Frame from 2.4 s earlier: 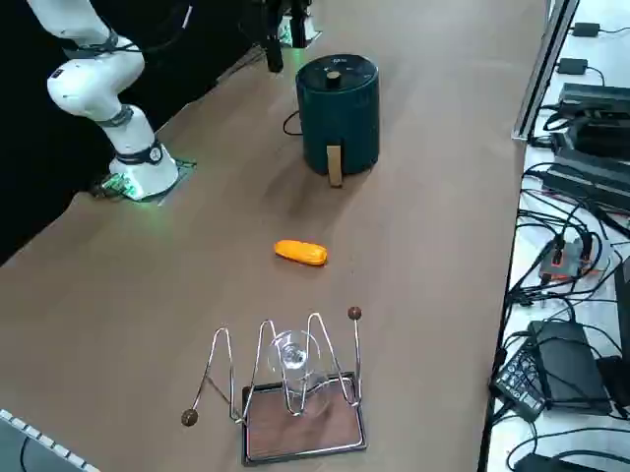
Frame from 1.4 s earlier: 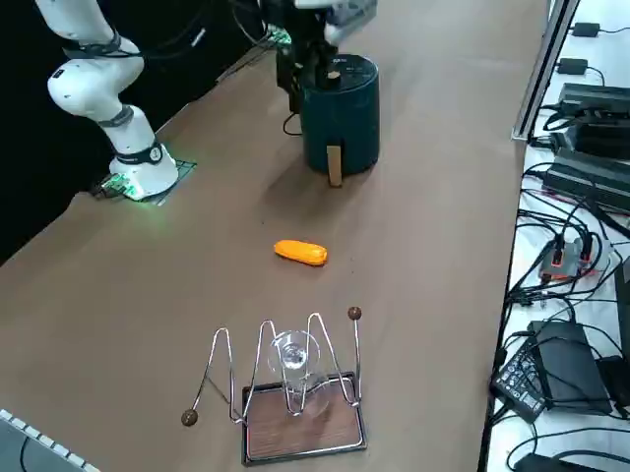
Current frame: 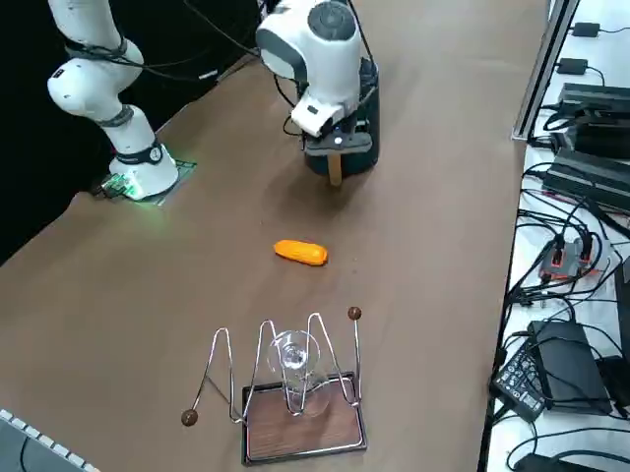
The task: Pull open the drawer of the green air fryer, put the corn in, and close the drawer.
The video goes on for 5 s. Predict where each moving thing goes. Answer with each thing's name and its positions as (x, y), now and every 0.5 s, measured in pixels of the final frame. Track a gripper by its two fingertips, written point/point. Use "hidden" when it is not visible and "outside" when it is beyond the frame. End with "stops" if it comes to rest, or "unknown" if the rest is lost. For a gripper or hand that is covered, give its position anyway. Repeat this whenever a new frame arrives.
green air fryer drawer with wooden handle: (340, 147) (340, 147) (340, 147) (340, 147) (340, 147) (340, 147) (340, 148) (340, 151) (339, 158) (338, 167) (338, 171)
gripper: (325, 156)/(363, 153) (338, 153)/(374, 156) (335, 153)/(370, 157) (328, 152)/(363, 156) (323, 151)/(357, 156) (323, 148)/(356, 152) (329, 151)/(349, 154) (331, 154)/(348, 157) (329, 164)/(347, 167) (327, 177)/(345, 180) (327, 181)/(345, 184)

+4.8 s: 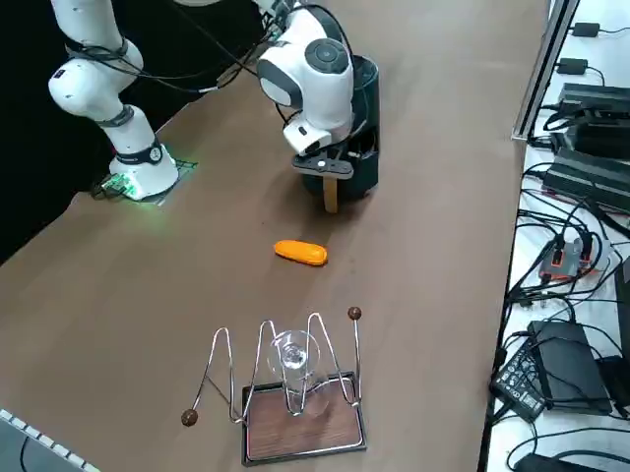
yellow-orange corn cob: (300, 253) (300, 253) (300, 253) (300, 253) (300, 253) (300, 253) (300, 253) (302, 244) (314, 204) (325, 164) (332, 148)
gripper: (327, 179)/(345, 181) (327, 184)/(344, 187) (321, 187)/(346, 191) (309, 195)/(347, 196) (293, 216)/(329, 203) (292, 240)/(319, 217) (294, 263)/(317, 238) (301, 265)/(316, 249) (306, 229)/(320, 213) (322, 168)/(336, 152) (335, 148)/(347, 133)

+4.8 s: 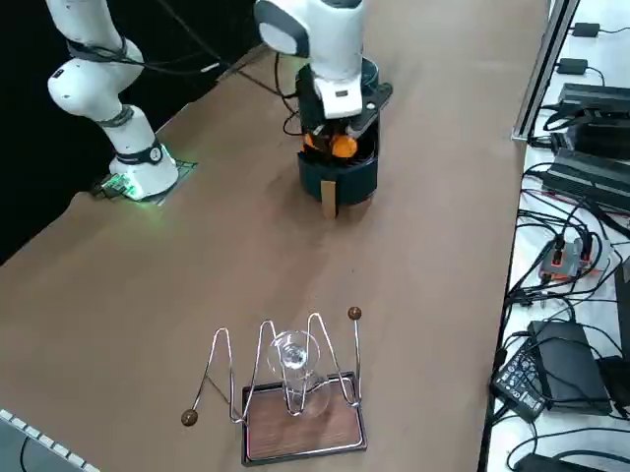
yellow-orange corn cob: (331, 144) (333, 151) (335, 159) hidden hidden hidden hidden hidden hidden hidden hidden
gripper: (332, 153)/(345, 137) (334, 151)/(346, 136) (332, 157)/(347, 138) (331, 158)/(353, 132) (314, 189)/(349, 171) (322, 199)/(360, 202) (326, 198)/(362, 208) (324, 193)/(359, 202) (319, 193)/(353, 202) (315, 192)/(347, 199) (325, 194)/(341, 197)

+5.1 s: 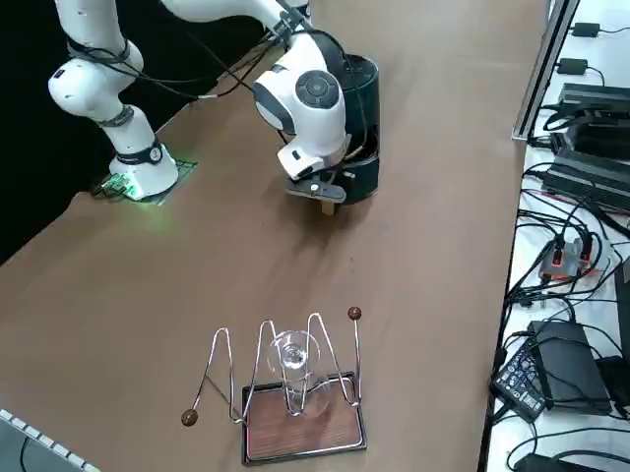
green air fryer drawer with wooden handle: (339, 173) (339, 168) (340, 162) (341, 158) (341, 156) (341, 152) (341, 148) stops
gripper: (325, 193)/(341, 196) (328, 189)/(344, 191) (332, 184)/(348, 185) (334, 179)/(351, 180) (336, 178)/(352, 179) (336, 167)/(352, 168) (336, 166)/(352, 167) (335, 164)/(351, 165) (332, 159)/(360, 160) (331, 151)/(367, 141) (326, 129)/(359, 108)

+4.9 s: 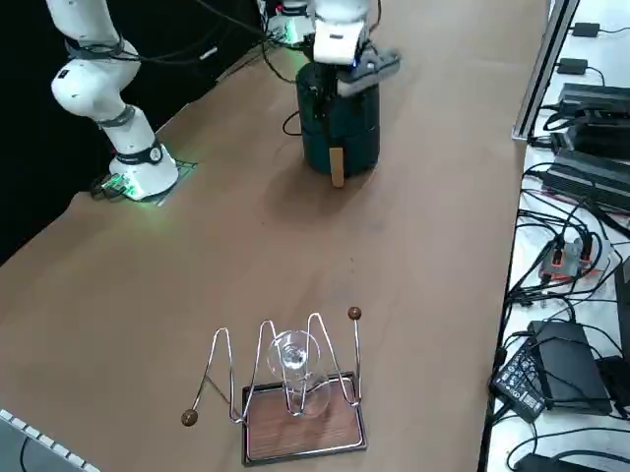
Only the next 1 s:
gripper: (327, 133)/(362, 115) (323, 115)/(348, 89) (301, 91)/(326, 64)

